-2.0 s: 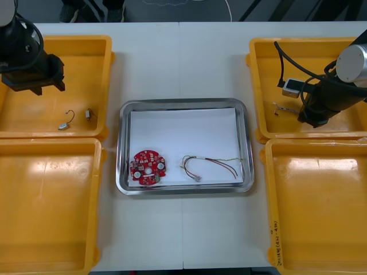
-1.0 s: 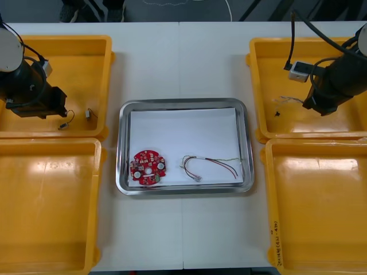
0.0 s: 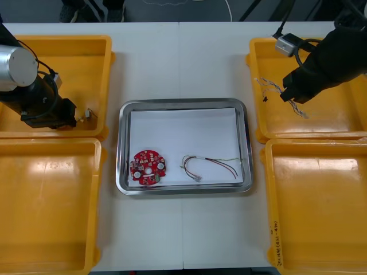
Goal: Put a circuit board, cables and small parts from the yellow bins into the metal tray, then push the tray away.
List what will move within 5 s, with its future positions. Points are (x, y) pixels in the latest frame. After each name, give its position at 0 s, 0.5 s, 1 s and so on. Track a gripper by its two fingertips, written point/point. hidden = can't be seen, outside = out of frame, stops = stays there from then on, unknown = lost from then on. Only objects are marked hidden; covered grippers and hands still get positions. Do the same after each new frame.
small silver motor with wire: (68, 124) (66, 124) (65, 124) (62, 113) (62, 94) (76, 79) (109, 85) (135, 105) (143, 114) (144, 122) (144, 127)
twisted black and white cable: (281, 97) (281, 103) (281, 108) stops
robot's left gripper: (77, 125)/(60, 126) (76, 125)/(59, 127) (69, 124)/(66, 124) (66, 120)/(61, 120) (62, 97)/(57, 97) (78, 77)/(73, 78) (113, 87)/(108, 88) (138, 109)/(133, 110) (146, 118)/(142, 118) (148, 122)/(144, 122) (152, 128)/(139, 129)
robot's right gripper: (281, 100)/(281, 99) (276, 112)/(276, 111) (280, 111)/(280, 111) (278, 111)/(278, 111) stops

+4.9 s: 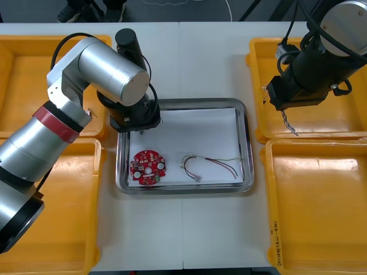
twisted black and white cable: (279, 109) (279, 109) (274, 109) (253, 117) (232, 125) (211, 132) (208, 136) (204, 139) stops
robot's left gripper: (149, 128)/(142, 129) (156, 127)/(139, 129) (151, 109)/(132, 112) (131, 78)/(111, 84) (94, 66)/(73, 73) (70, 79)/(50, 88) (82, 92)/(63, 96) (84, 102)/(67, 105) (91, 106)/(73, 108) (100, 110)/(83, 113) (100, 114)/(84, 117)
robot's right gripper: (276, 109)/(276, 109) (275, 110)/(276, 110) (269, 111)/(269, 111) (248, 116)/(249, 115) (226, 121)/(226, 120) (210, 133)/(210, 133) (202, 137)/(202, 137) (201, 141)/(202, 135) (201, 144)/(204, 127) (212, 130)/(218, 113) (247, 117)/(255, 102)

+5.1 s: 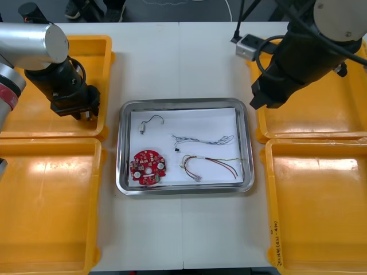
small silver motor with wire: (89, 114) (87, 115) (87, 115) (68, 103) (61, 87) (82, 78) (117, 93) (152, 109) (158, 119) (158, 124) (158, 125)
robot's left gripper: (100, 114)/(84, 117) (95, 113)/(87, 114) (93, 113)/(89, 113) (76, 98)/(72, 99) (67, 81)/(62, 81) (85, 70)/(80, 72) (121, 86)/(117, 87) (157, 104)/(152, 105) (163, 118)/(158, 118) (162, 120)/(158, 120) (160, 122)/(156, 122)
robot's right gripper: (251, 108)/(262, 94) (266, 101)/(281, 92) (288, 121)/(304, 114) (305, 138)/(323, 135) (307, 154)/(326, 152) (309, 162)/(329, 164) (314, 168)/(335, 171) (316, 172)/(337, 175) stops

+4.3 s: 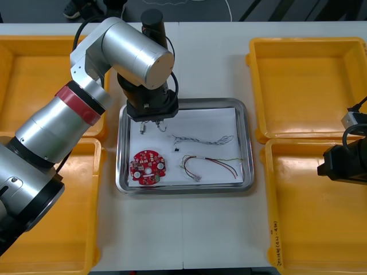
robot's left gripper: (163, 120)/(159, 120) (160, 122)/(156, 123) (166, 121)/(149, 123) (164, 114)/(145, 116) (145, 89)/(125, 93) (112, 70)/(91, 75) (70, 65)/(48, 68) (39, 101)/(17, 101) (22, 127)/outside (21, 150)/outside (21, 159)/outside
robot's right gripper: (316, 173)/(337, 176) (315, 173)/(336, 176) (315, 173)/(336, 176) (314, 174)/(335, 177) (314, 174)/(334, 177) (313, 175)/(333, 178) (312, 175)/(332, 178) (307, 178)/(327, 180) (283, 180)/(299, 172) (270, 179)/(282, 165) (249, 185)/(258, 167)

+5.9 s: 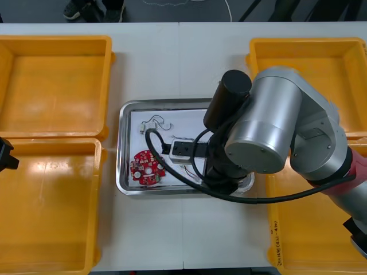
small silver motor with wire: (145, 125) (145, 125) (145, 125) (145, 125) (145, 126) (143, 130) (142, 127) (142, 119) (147, 105) (150, 90) (151, 78)
small silver motor with wire: (157, 125) (157, 125) (157, 125) (157, 125) (157, 126) (154, 129) (154, 127) (154, 118) (158, 105) (161, 91) (161, 79)
metal tray: (185, 147) (185, 147) (185, 147) (185, 147) (185, 147) (183, 149) (183, 144) (183, 135) (186, 121) (186, 107) (185, 94)
red circuit board: (148, 167) (148, 167) (148, 167) (148, 167) (148, 168) (147, 172) (146, 169) (147, 160) (149, 144) (150, 127) (150, 113)
red, black and yellow cable: (208, 167) hidden (208, 167) (208, 167) hidden hidden hidden (206, 150) (208, 145) hidden (206, 110)
robot's right gripper: (208, 186)/(211, 165) (190, 197)/(189, 175) (181, 201)/(180, 181) (181, 204)/(179, 184) (182, 208)/(180, 188) (181, 204)/(179, 192) (180, 198)/(179, 191) (182, 187)/(181, 181) (184, 166)/(183, 161) (183, 150)/(183, 144) (181, 136)/(180, 132)

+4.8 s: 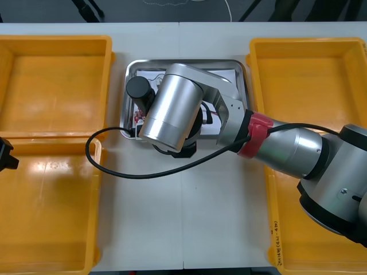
small silver motor with wire: (150, 82) (152, 72) (153, 62) (153, 53) (151, 49) (150, 47) stops
small silver motor with wire: (161, 83) (162, 73) (163, 62) (163, 54) (161, 49) (160, 47) stops
metal tray: (185, 99) (185, 87) (186, 76) (185, 66) (184, 62) stops
red circuit board: (150, 117) (151, 105) (152, 93) (152, 83) (151, 79) stops
red, black and yellow cable: (206, 115) (206, 103) (206, 92) (206, 83) (204, 77) stops
robot's right gripper: (182, 141)/(181, 136) (180, 129)/(180, 124) (183, 115)/(183, 110) (181, 103)/(182, 99) (180, 97)/(180, 93) (180, 96)/(180, 92) (183, 100)/(180, 82) (183, 105)/(179, 87) (188, 114)/(188, 95) (205, 114)/(211, 97) (231, 125)/(242, 109)

